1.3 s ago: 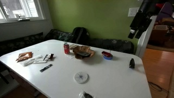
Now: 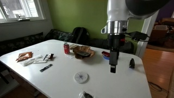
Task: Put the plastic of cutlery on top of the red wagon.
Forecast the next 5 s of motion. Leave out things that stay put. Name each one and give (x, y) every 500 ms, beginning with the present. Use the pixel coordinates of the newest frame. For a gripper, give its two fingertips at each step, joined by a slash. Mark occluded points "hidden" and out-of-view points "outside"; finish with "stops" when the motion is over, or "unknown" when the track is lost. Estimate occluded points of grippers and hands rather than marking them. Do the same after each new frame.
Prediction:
plastic-wrapped black cutlery: (88, 97) (88, 97) (88, 97) (88, 97) (88, 97) hidden hidden (94, 92) (107, 77) (123, 59) (128, 46)
gripper: (115, 65)/(113, 72) (114, 66)/(109, 74) (107, 79)/(99, 90) (103, 88)/outside (98, 91)/outside (93, 96)/outside (90, 93)/(87, 97) (91, 84)/(87, 87) (101, 70)/(97, 72) (122, 49)/(119, 51) (124, 43)/(121, 45)

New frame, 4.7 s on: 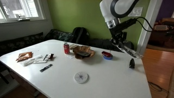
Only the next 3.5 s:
plastic-wrapped black cutlery: (129, 51) (127, 42) (123, 40) (119, 42) (116, 45) (113, 48) (111, 51) (110, 53)
gripper: (123, 46)/(120, 47) (124, 38)/(122, 40) (116, 37)/(114, 39) (115, 40)/(114, 42) (111, 45)/(110, 47) (109, 46)/(108, 48) (108, 49)/(106, 51) (108, 49)/(106, 52)

